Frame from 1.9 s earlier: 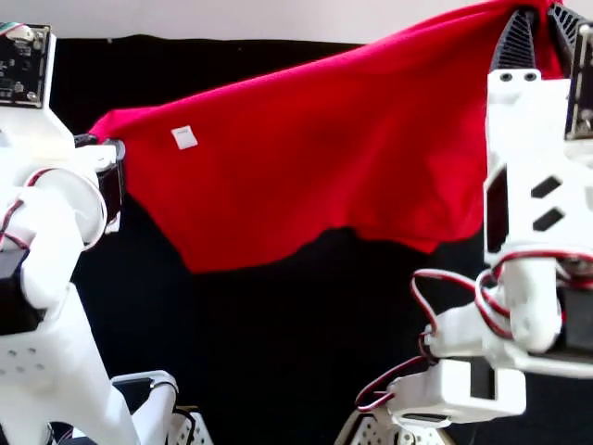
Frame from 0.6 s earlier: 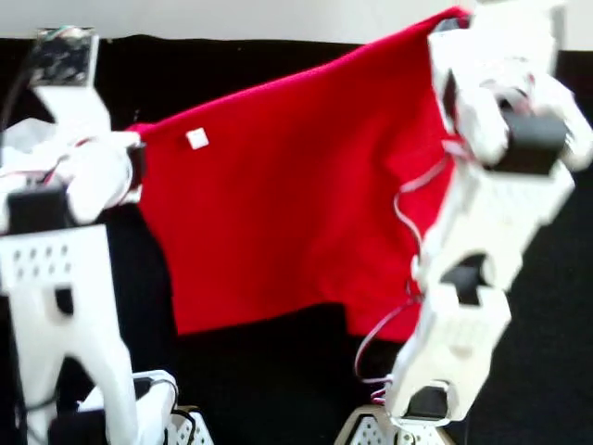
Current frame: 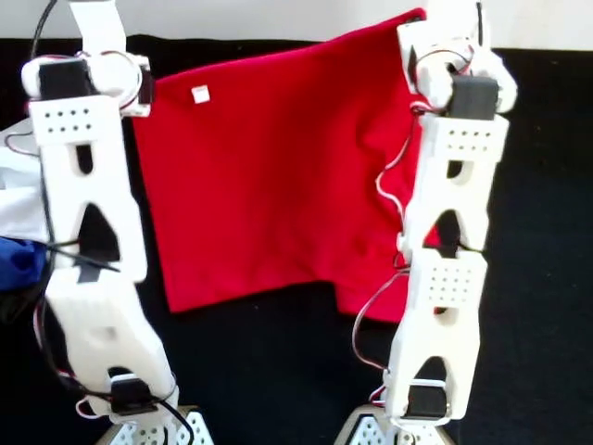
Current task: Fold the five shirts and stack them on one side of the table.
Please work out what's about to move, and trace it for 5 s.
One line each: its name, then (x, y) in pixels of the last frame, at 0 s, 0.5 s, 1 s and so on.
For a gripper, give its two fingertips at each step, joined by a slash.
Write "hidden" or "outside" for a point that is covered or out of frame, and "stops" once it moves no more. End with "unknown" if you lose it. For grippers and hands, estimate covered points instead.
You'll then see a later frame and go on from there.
red T-shirt: (296, 176) (301, 206) (303, 217) (305, 227) (308, 237) (309, 238) stops
left gripper: (146, 95)/(141, 95) (155, 150)/(149, 151) (160, 190)/(155, 190) (165, 230)/(160, 229) (170, 267)/(165, 265) (180, 282)/(176, 280) (182, 287)/(177, 285) (183, 293)/(179, 291) (185, 299)/(180, 297) (191, 298)/(175, 293) (194, 265)/(161, 259)
right gripper: (426, 46)/(433, 45) (394, 119)/(399, 118) (404, 154)/(409, 153) (414, 189)/(419, 189) (427, 261)/(433, 262) (435, 286)/(441, 287) (435, 290)/(441, 291) (436, 287)/(442, 288) (437, 283)/(443, 284) (438, 280)/(450, 281) (429, 251)/(451, 251)

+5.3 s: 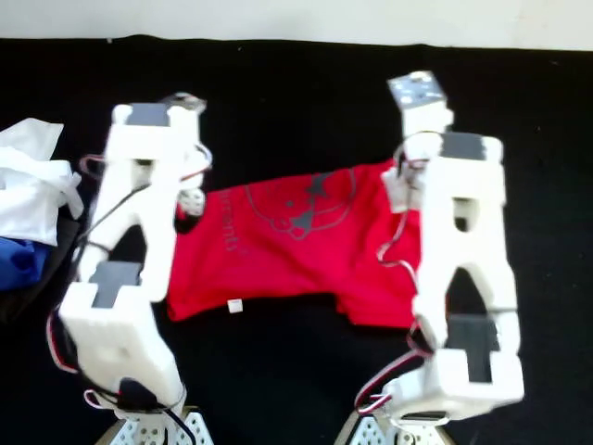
red T-shirt: (312, 242) (304, 224) (297, 212) (292, 204) (291, 204) (290, 204) (290, 204) (289, 203) (284, 196) (274, 187) (273, 184)
left gripper: (185, 234)/(155, 229) (173, 216)/(152, 215) (155, 201)/(135, 201) (141, 200)/(122, 201) (133, 222)/(115, 221) (126, 243)/(108, 242) (145, 283)/(129, 284) stops
right gripper: (412, 213)/(436, 211) (390, 212)/(410, 210) (401, 182)/(421, 180) (404, 181)/(424, 178) (394, 224)/(415, 219) (384, 268)/(406, 260) (361, 285)/(383, 270) (360, 279)/(374, 270) (374, 235)/(380, 233) (377, 185)/(383, 182) (381, 150)/(387, 148)

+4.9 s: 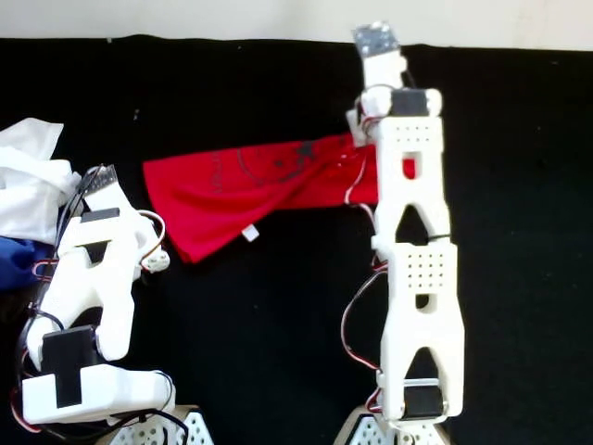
left gripper: (147, 285)/(132, 286) (147, 285)/(132, 286) (147, 285)/(132, 286) (147, 285)/(132, 286) (131, 270)/(115, 273) (116, 237)/(93, 247) (133, 211)/(98, 229) (169, 217)/(130, 229) (196, 222)/(157, 228) (191, 221)/(165, 225) (186, 220)/(172, 222)
right gripper: (381, 146)/(386, 144) (382, 169)/(392, 166) (353, 179)/(365, 174) (322, 176)/(334, 170) (296, 191)/(309, 184) (275, 214)/(287, 206) (297, 200)/(310, 193) (370, 151)/(385, 145) (429, 112)/(446, 108) (441, 116)/(460, 112) (453, 120)/(473, 117)

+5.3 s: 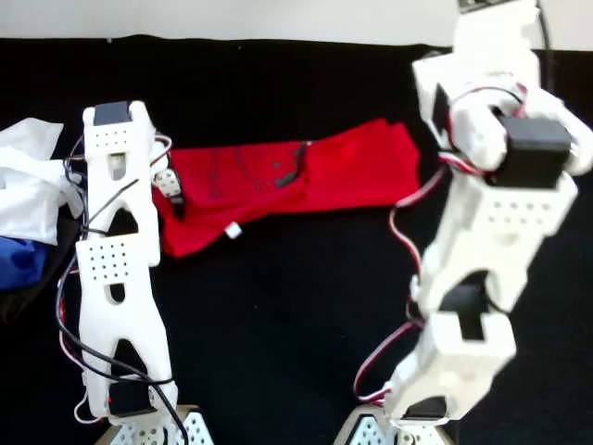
red T-shirt: (278, 183) (252, 182) (291, 175) (309, 173) (317, 173) (317, 172) (317, 171) stops
left gripper: (183, 220)/(177, 220) (147, 206)/(141, 206) (236, 174)/(230, 173) (299, 174)/(294, 172) (330, 180)/(324, 178) (295, 174)/(290, 172) (330, 166)/(325, 164) (309, 154)/(304, 152) (314, 165)/(309, 163) (344, 176)/(338, 174) (361, 192)/(355, 190)
right gripper: (460, 122)/(481, 120) (455, 198)/(474, 198) (453, 291)/(469, 294) (448, 324)/(463, 328) (443, 338)/(457, 341) stops

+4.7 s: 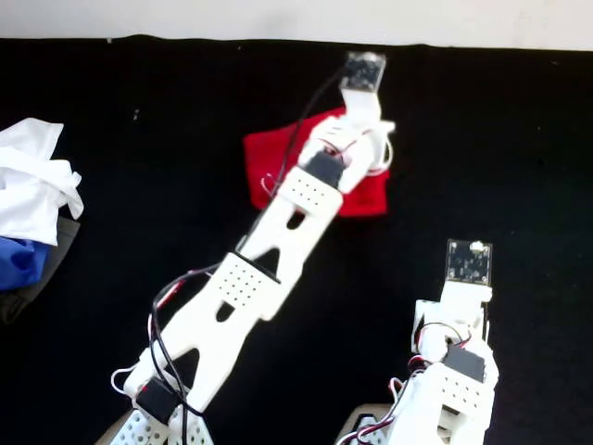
red T-shirt: (317, 167) (317, 167) (317, 167) (317, 167) (322, 171) (330, 176) stops
left gripper: (355, 180)/(349, 178) (366, 200)/(359, 197) (377, 219)/(370, 217) (373, 212)/(363, 208) (372, 218)/(361, 214) (375, 223)/(362, 218) (341, 199)/(326, 195) (288, 191)/(271, 188) (277, 195)/(261, 192) (237, 159)/(219, 156) (162, 174)/(143, 174)
right gripper: (441, 338)/(456, 341) (441, 338)/(456, 341) (441, 338)/(456, 341) (441, 338)/(456, 341) (441, 338)/(456, 341) (441, 338)/(456, 341) (441, 338)/(456, 341) (441, 338)/(456, 341) (441, 339)/(456, 342) (444, 312)/(460, 314) (434, 238)/(454, 239)

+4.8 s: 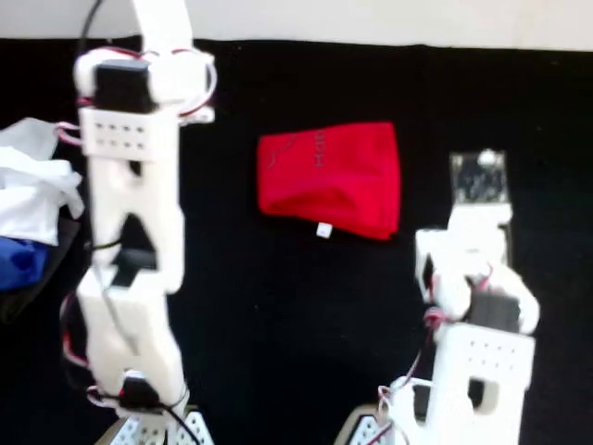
red T-shirt: (331, 177) (331, 177) (331, 177) (337, 173) (383, 158) (462, 147) stops
white shirt: (28, 184) (28, 184) (28, 184) (28, 184) (28, 184) (28, 184) (28, 184) (28, 184) (28, 184) (28, 184) (47, 180)
left gripper: (187, 131)/(168, 129) (124, 239)/(105, 241) (137, 307)/(121, 311) (137, 307)/(121, 311) (137, 307)/(121, 311) (137, 306)/(121, 310) (136, 303)/(119, 307) (37, 295)/(24, 306) outside outside outside
right gripper: (448, 271)/(467, 272) (411, 189)/(435, 190) (365, 192)/(403, 193) (372, 195)/(387, 195) (425, 182)/(431, 183) (494, 172)/(502, 174) (503, 162)/(518, 165) (475, 133)/(493, 136) (454, 113)/(473, 114) (430, 139)/(451, 135) (429, 163)/(450, 159)

